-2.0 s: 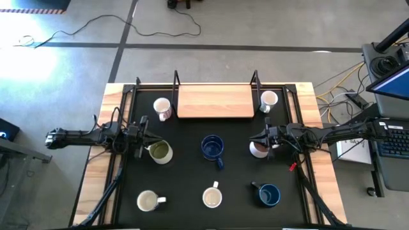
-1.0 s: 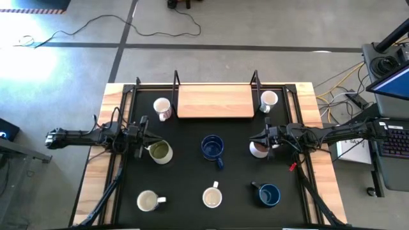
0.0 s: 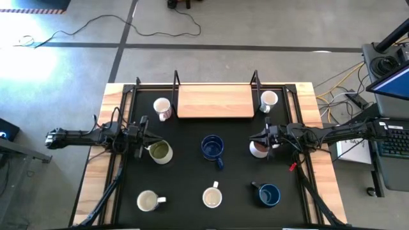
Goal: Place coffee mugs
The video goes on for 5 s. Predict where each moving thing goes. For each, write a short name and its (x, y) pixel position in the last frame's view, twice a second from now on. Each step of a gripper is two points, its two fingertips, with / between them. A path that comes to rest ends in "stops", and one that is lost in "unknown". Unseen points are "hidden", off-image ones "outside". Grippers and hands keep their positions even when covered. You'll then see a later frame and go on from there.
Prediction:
right gripper: (249, 139)/(249, 137) (250, 133)/(250, 131) (251, 127)/(251, 126) (251, 123)/(251, 121) (257, 113)/(258, 112) (266, 107)/(267, 105) (265, 105)/(270, 102) (262, 107)/(272, 100) (261, 109)/(273, 102) (260, 111)/(272, 105) (259, 113)/(271, 109)

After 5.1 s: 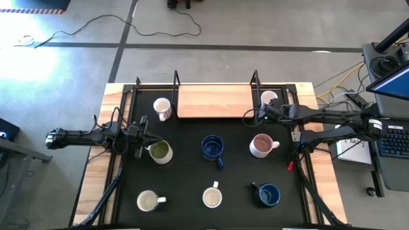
white mug with pale print: (268, 102) (268, 102) (268, 102) (269, 101) (271, 94) (277, 77) (264, 72) (242, 83) (235, 91) (235, 96) (236, 98)
right gripper: (259, 113)/(270, 110) (260, 112)/(269, 111) (263, 111)/(267, 111) (264, 110)/(267, 110) (265, 103)/(269, 103) (272, 87)/(276, 87) (264, 82)/(267, 82) (244, 94)/(247, 93) (236, 102)/(239, 101) (235, 106)/(238, 106) (234, 108)/(239, 107)

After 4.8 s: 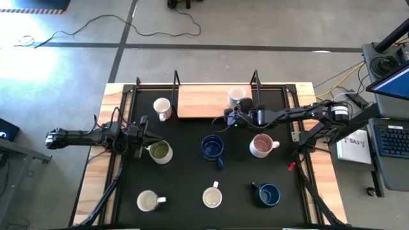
right gripper: (236, 107)/(239, 107) (232, 109)/(240, 107) (230, 107)/(241, 104) (230, 105)/(241, 102) (230, 102)/(241, 102) (230, 101)/(240, 104) (232, 102)/(238, 105) (234, 102)/(237, 103) (235, 97)/(238, 98) (236, 96)/(239, 96) (237, 95)/(240, 95)

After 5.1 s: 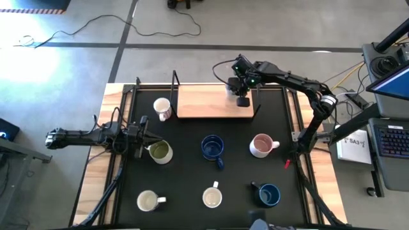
white mug with pale print: (234, 92) (235, 91) (236, 91) (236, 91) (236, 91) (238, 88) (242, 86) stops
right gripper: (237, 95)/(240, 95) (238, 95)/(241, 95) (236, 93)/(240, 94) (235, 91)/(238, 93) (235, 91)/(238, 93) (238, 89)/(241, 91) (241, 88)/(244, 90) (242, 88)/(245, 90) (242, 87)/(245, 89) (243, 87)/(246, 89) (241, 85)/(249, 90)

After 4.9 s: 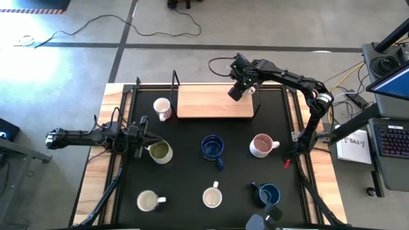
white mug with pink interior: (262, 146) (262, 146) (262, 146) (262, 146) (262, 146) (262, 146) (259, 145) (251, 144) (245, 146) (230, 137) (228, 120)
right gripper: (240, 86)/(249, 90) (243, 82)/(253, 88) (251, 94)/(261, 100) (264, 123)/(275, 128) (268, 139)/(274, 148) (268, 142)/(272, 152) (265, 144)/(268, 150) (258, 146)/(259, 149) (252, 148)/(253, 150) (240, 137)/(241, 140) (236, 121)/(237, 124)

